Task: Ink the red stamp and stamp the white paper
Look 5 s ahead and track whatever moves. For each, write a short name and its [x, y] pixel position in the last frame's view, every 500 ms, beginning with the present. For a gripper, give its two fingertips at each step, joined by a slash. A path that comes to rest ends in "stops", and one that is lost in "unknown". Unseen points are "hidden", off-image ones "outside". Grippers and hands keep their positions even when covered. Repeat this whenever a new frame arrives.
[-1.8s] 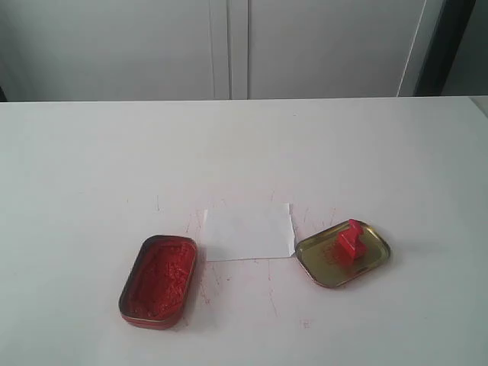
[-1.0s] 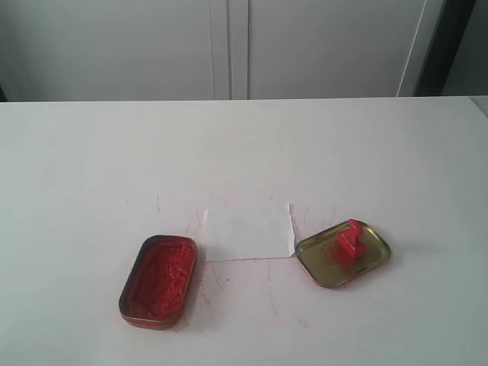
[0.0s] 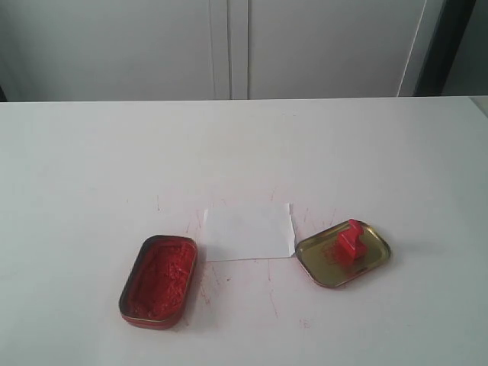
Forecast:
red stamp: [352, 240] [352, 240] [352, 240] [352, 240] [352, 240] [352, 240] [352, 240] [352, 240] [352, 240] [352, 241] [355, 219]
robot's right gripper: outside outside outside [449, 194]/[449, 194] [407, 198]/[407, 198] [357, 213]/[358, 213] [344, 222]/[359, 219] [341, 236]/[355, 233] [340, 238]/[354, 235] [345, 241]/[352, 240] [349, 224]/[356, 223]

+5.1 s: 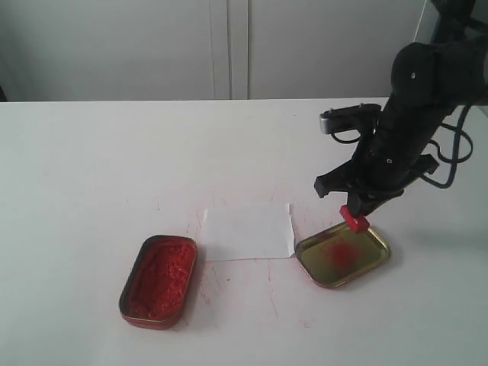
red stamp: [356, 213] [293, 215] [216, 233] [167, 250] [165, 259] [162, 269] [161, 274] [161, 274] [161, 274] [160, 267] [159, 262]
red ink tin: [158, 282] [158, 282] [158, 282] [158, 282] [158, 282] [158, 282] [158, 282] [158, 282] [158, 282] [157, 275] [157, 271]
robot's right gripper: [349, 216]/[357, 215] [292, 217]/[300, 214] [207, 227]/[216, 223] [149, 255]/[157, 249] [152, 273]/[160, 267] [155, 271]/[163, 266] [158, 277]/[166, 272] [158, 279]/[166, 274] [154, 271]/[163, 266] [154, 260]/[162, 255] [153, 258]/[162, 254]

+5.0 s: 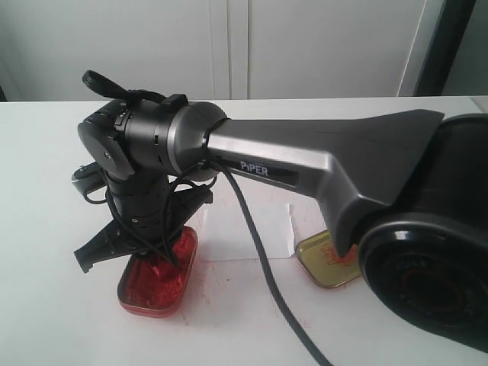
red stamp: [159, 262] [164, 268] [166, 271] [166, 267] [165, 262] [165, 259] [166, 259] [167, 260] [165, 251] [188, 225] [235, 198]
red ink tin: [157, 271] [162, 276] [165, 279] [164, 274] [163, 269] [163, 266] [164, 270] [165, 273] stops
robot's right gripper: [153, 258]/[162, 254] [157, 264]/[165, 259] [161, 266]/[169, 261] [157, 263]/[165, 258] [161, 265]/[169, 260] [159, 254]/[167, 249] [167, 264]/[174, 259] [163, 254]/[171, 249] [161, 251]/[169, 246] [175, 215]/[184, 211] [230, 187]/[238, 185]

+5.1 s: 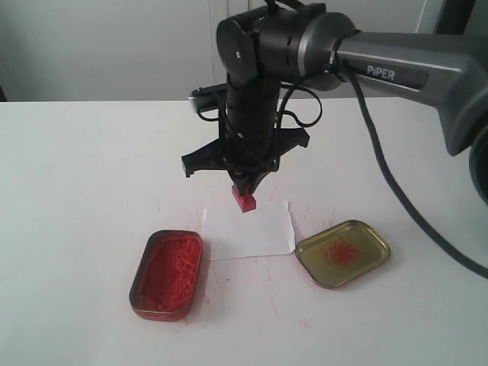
red stamp: [244, 193] [244, 206] [242, 221] [245, 228] [245, 228] [245, 228] [245, 228] [245, 228] [242, 230] [241, 214] [236, 210]
robot's right gripper: [239, 192]/[247, 190] [239, 205]/[247, 204] [239, 221]/[247, 219] [242, 234]/[250, 232] [243, 239]/[250, 237] [243, 240]/[250, 238] [243, 240]/[250, 238] [240, 232]/[248, 230] [237, 225]/[244, 223] [236, 212]/[243, 210] [229, 208]/[237, 207]

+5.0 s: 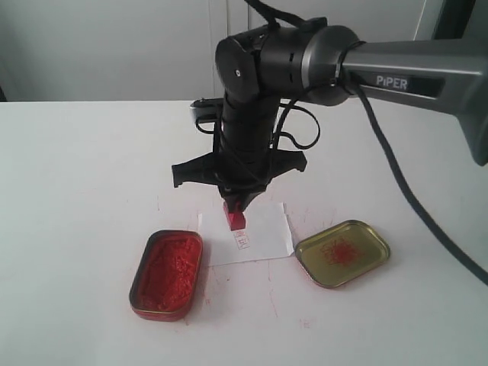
red stamp: [236, 210] [245, 222] [239, 260] [236, 274] [238, 276] [251, 278] stops
robot's right gripper: [229, 208]/[237, 207] [239, 214]/[247, 215] [232, 260]/[240, 261] [227, 267]/[234, 268] [222, 271]/[237, 275] [239, 259]/[265, 263] [246, 235]/[265, 239] [265, 226]/[266, 226] [326, 235]/[326, 235] [400, 226]/[400, 226] [486, 223]/[486, 223]

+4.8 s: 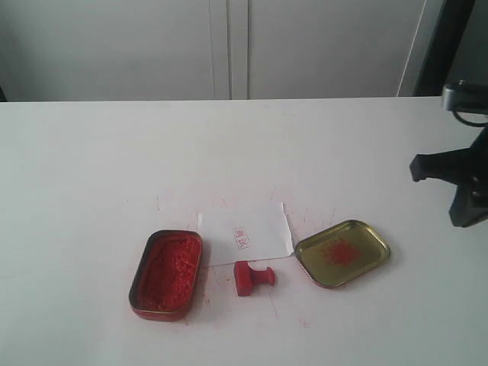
robot's right gripper: [452, 222]/[452, 222] outside outside outside outside outside outside outside outside outside outside

